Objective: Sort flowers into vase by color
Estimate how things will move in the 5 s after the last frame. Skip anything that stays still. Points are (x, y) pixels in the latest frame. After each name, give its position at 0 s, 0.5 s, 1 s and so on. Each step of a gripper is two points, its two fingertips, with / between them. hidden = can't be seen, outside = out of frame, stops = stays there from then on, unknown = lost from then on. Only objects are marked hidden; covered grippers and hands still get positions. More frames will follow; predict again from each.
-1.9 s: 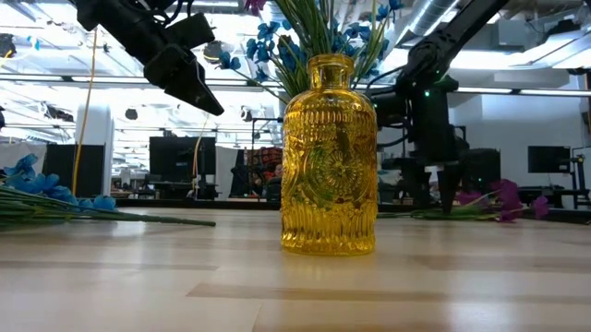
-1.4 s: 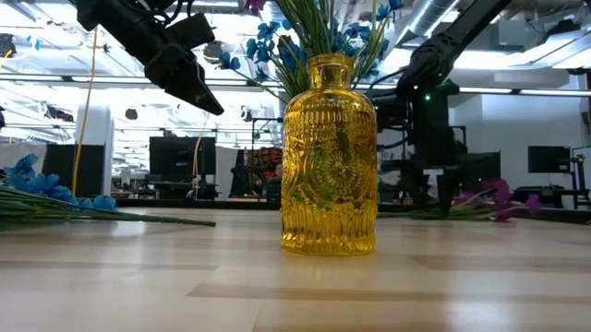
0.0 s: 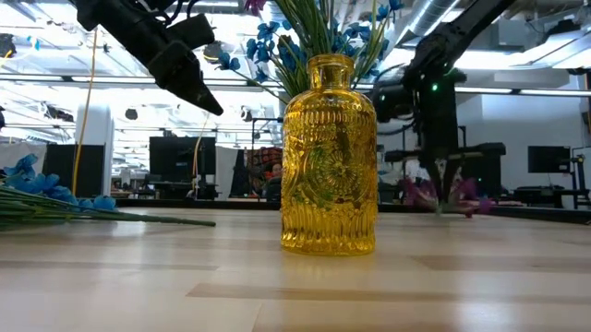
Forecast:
purple flower bunch: (443, 197) (443, 136) (433, 72) (434, 18) (455, 18) (456, 17) hidden hidden (352, 2) (348, 8) (348, 13)
robot's right gripper: (446, 202)/(446, 202) (449, 140)/(449, 140) (436, 78)/(437, 78) (438, 25)/(439, 26) outside outside outside outside outside outside outside

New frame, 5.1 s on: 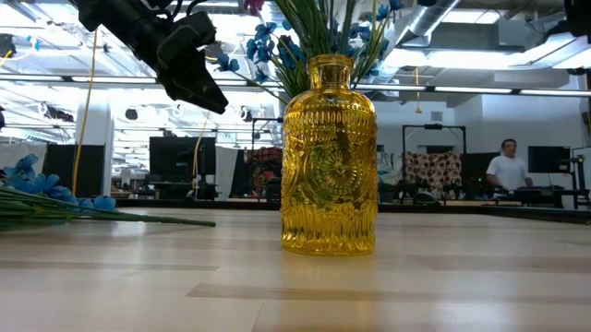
purple flower bunch: (348, 14) (348, 28) (350, 37) (350, 37) (350, 39) (349, 41) stops
yellow glass vase: (329, 159) (337, 160) (349, 161) stops
robot's left gripper: (223, 111)/(225, 105) (223, 111)/(225, 105) (223, 111)/(225, 105) (223, 111)/(225, 105) (221, 112)/(224, 106) (215, 107)/(215, 99) (193, 84)/(183, 68) (155, 72)/(144, 44) (150, 69)/(140, 38) (116, 120)/(98, 95) (86, 193)/(69, 192)
robot's right gripper: outside outside outside outside outside/(342, 9) outside/(343, 13) outside/(343, 19) outside/(344, 18) outside/(380, 27) outside outside

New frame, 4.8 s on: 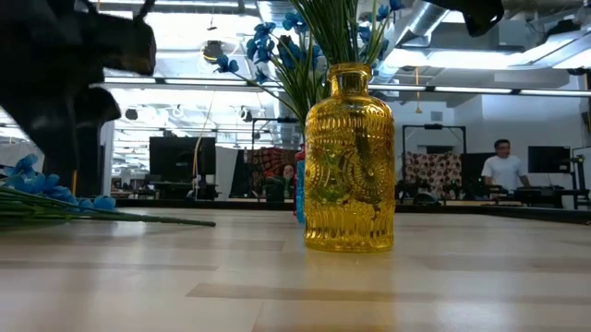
purple flower bunch: (55, 211) (55, 211) (54, 213) (56, 182) (58, 152) (54, 125) (97, 98) (132, 82) (131, 111) (130, 141) (148, 172)
blue flower bunch: (39, 194) (39, 194) (41, 196) (42, 197) (43, 199) (44, 200) (47, 200) stops
robot's left gripper: (94, 176)/(74, 168) (76, 218)/(57, 226) (55, 227)/(50, 229) (50, 207)/(49, 207) (91, 141)/(89, 141) (95, 137)/(93, 137) (145, 58)/(143, 58) (161, 68)/(159, 69) (132, 128)/(130, 128) (128, 174)/(126, 174) (156, 162)/(136, 170)

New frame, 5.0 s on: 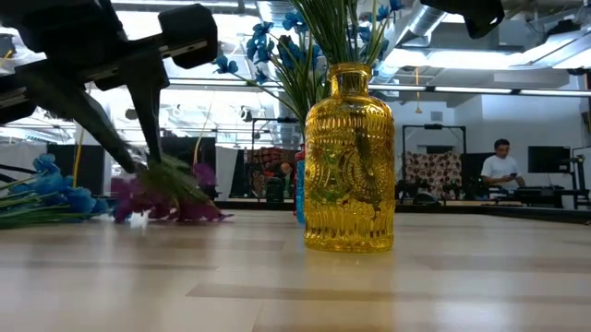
purple flower bunch: (148, 172) (135, 228) (135, 228) (135, 228) (136, 227) (141, 226) (147, 224) (152, 206) (141, 136) (152, 67) (164, 31)
robot's left gripper: (156, 162)/(136, 170) (167, 155)/(137, 165) (151, 163)/(153, 155) (144, 171)/(181, 147) (152, 187)/(192, 168) (144, 240)/(190, 225) (155, 239)/(170, 234) (164, 221)/(165, 221) (150, 150)/(150, 149) (164, 63)/(164, 63) (172, 27)/(172, 27)
robot's right gripper: outside outside outside outside outside/(423, 2) outside/(421, 7) outside/(420, 5) outside (498, 20)/(482, 36) (485, 72)/(480, 75) (466, 96)/(465, 97)

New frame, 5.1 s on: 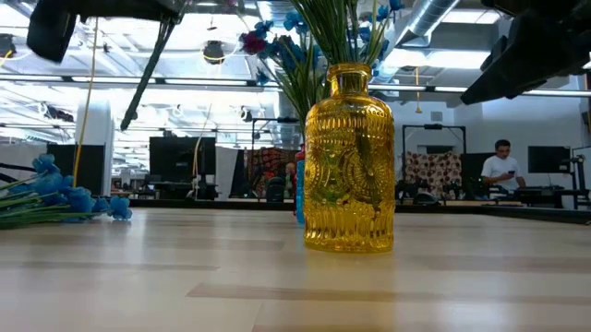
purple flower bunch: (349, 44) (349, 44) (349, 44) (349, 44) (349, 44) (349, 44) (349, 44) (342, 50) (334, 58) (326, 65) (320, 66)
purple flower bunch: (166, 26) (146, 18) (142, 11) hidden hidden hidden (354, 7) (352, 8) (350, 10) (348, 11) (340, 16)
yellow glass vase: (349, 161) (349, 161) (349, 161) (349, 161) (349, 161) (349, 161) (349, 161) (344, 163) (337, 165) (330, 167) (325, 167)
robot's left gripper: (176, 15)/(176, 14) outside outside outside outside outside outside outside outside outside outside
robot's right gripper: (465, 99)/(463, 100) (445, 102)/(444, 103) (433, 106)/(433, 107) stops

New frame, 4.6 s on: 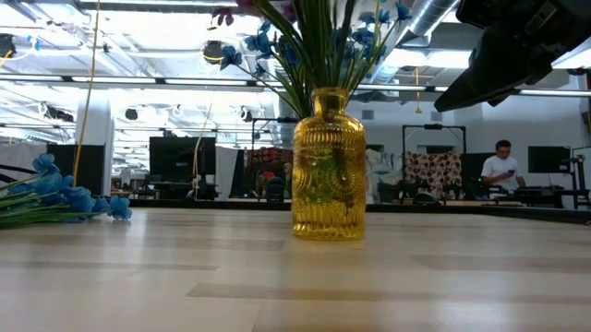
purple flower bunch: (324, 66) (319, 66) (314, 66) (306, 63) (301, 63) (282, 62) (239, 60) (228, 59) (218, 59) (211, 60) (211, 60)
purple flower bunch: (347, 11) (338, 17) (330, 23) (316, 44) (310, 48) (286, 51) (241, 52) (230, 52) (220, 52) (213, 53) (213, 53)
yellow glass vase: (329, 168) (325, 167) (320, 167) (310, 165) (305, 165) (279, 166) (229, 164) (221, 164) (212, 164) (204, 163) (204, 163)
robot's left gripper: outside outside outside (340, 22)/(340, 22) (335, 33)/(340, 26) outside outside outside outside outside outside
robot's right gripper: (436, 107)/(435, 108) (436, 107)/(435, 108) (436, 107)/(436, 108) (436, 107)/(436, 108) (436, 107)/(436, 108) (436, 107)/(436, 108) (436, 107)/(436, 108) (436, 107)/(436, 108) (441, 109)/(440, 110) (436, 101)/(436, 102) (388, 55)/(379, 79)

